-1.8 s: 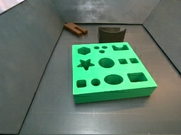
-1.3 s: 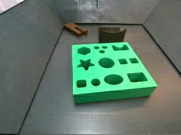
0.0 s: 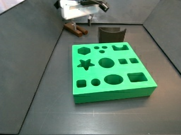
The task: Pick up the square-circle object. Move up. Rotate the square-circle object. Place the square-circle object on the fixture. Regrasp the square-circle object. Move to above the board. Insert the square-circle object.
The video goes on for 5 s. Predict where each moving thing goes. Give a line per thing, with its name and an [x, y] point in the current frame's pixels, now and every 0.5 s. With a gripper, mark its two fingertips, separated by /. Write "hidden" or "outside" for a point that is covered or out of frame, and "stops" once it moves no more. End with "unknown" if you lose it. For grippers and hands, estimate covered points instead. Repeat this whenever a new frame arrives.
brown two-pronged square-circle peg: [75, 29] [76, 28] [76, 28] [75, 29] [75, 29] [75, 29] [75, 25] [77, 19] [81, 15] stops
gripper: [89, 27]/[76, 30] [82, 27]/[70, 31] [80, 28]/[69, 32] [79, 29]/[72, 32] [78, 30]/[73, 32] [78, 30]/[73, 32] [78, 25]/[72, 27] [81, 21]/[75, 22] [84, 16]/[78, 18] stops

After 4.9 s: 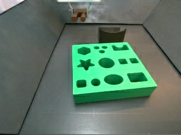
brown two-pronged square-circle peg: [79, 15] [79, 15] [80, 15] [80, 15] [81, 15] [81, 15] [81, 15] [81, 15] [82, 15] [80, 16] [80, 20]
gripper: [85, 17]/[77, 17] [84, 18]/[78, 17] [84, 18]/[78, 17] [83, 18]/[79, 16] [81, 18]/[81, 16] [80, 18]/[82, 16] [79, 18]/[83, 16] [78, 18]/[84, 17] [78, 18]/[84, 17] [77, 17]/[85, 17] [77, 22]/[84, 22]

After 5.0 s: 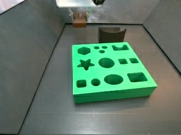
brown two-pronged square-circle peg: [80, 20] [80, 30] [81, 32] stops
gripper: [77, 22]/[84, 22] [78, 31]/[84, 30] [74, 33]/[89, 33] [74, 25]/[89, 25] [73, 16]/[89, 14] [73, 19]/[88, 16] [75, 20]/[87, 16] [77, 20]/[85, 15] [80, 20]/[82, 15] [83, 20]/[79, 15] [86, 20]/[77, 16]

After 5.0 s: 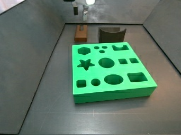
brown two-pronged square-circle peg: [81, 34] [81, 34] [81, 34] [81, 34] [81, 34] [81, 34] [81, 32] [80, 28] [80, 21] [81, 13] [84, 9]
gripper: [86, 20]/[77, 16] [88, 19]/[75, 16] [89, 18]/[74, 17] [89, 17]/[73, 18] [88, 24]/[73, 24] [88, 31]/[74, 31] [85, 35]/[78, 35] [85, 28]/[78, 28] [85, 22]/[78, 23] [85, 12]/[77, 13] [84, 1]/[76, 2]

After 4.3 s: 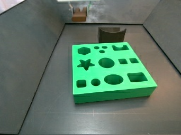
brown two-pronged square-circle peg: [79, 15] [83, 11] [86, 6] [90, 3] [99, 2] [107, 1] [114, 0] [114, 1] [114, 13] [114, 23] [113, 26]
gripper: [85, 17]/[78, 17] [84, 6]/[77, 7] [87, 1]/[78, 2] [96, 4]/[87, 5] [106, 7]/[96, 7] [113, 6]/[103, 7] [119, 4]/[110, 5] [120, 3]/[111, 4] [118, 16]/[110, 16] [117, 30]/[109, 30] [117, 32]/[109, 32]

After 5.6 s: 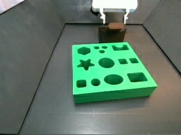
gripper: [124, 26]/[106, 26] [127, 11]/[108, 11] [118, 10]/[99, 9] [107, 10]/[88, 9] [98, 26]/[79, 23] [96, 32]/[80, 26] [94, 33]/[83, 23] [92, 33]/[87, 21] [90, 34]/[90, 20] [96, 34]/[96, 19] [103, 34]/[103, 19]

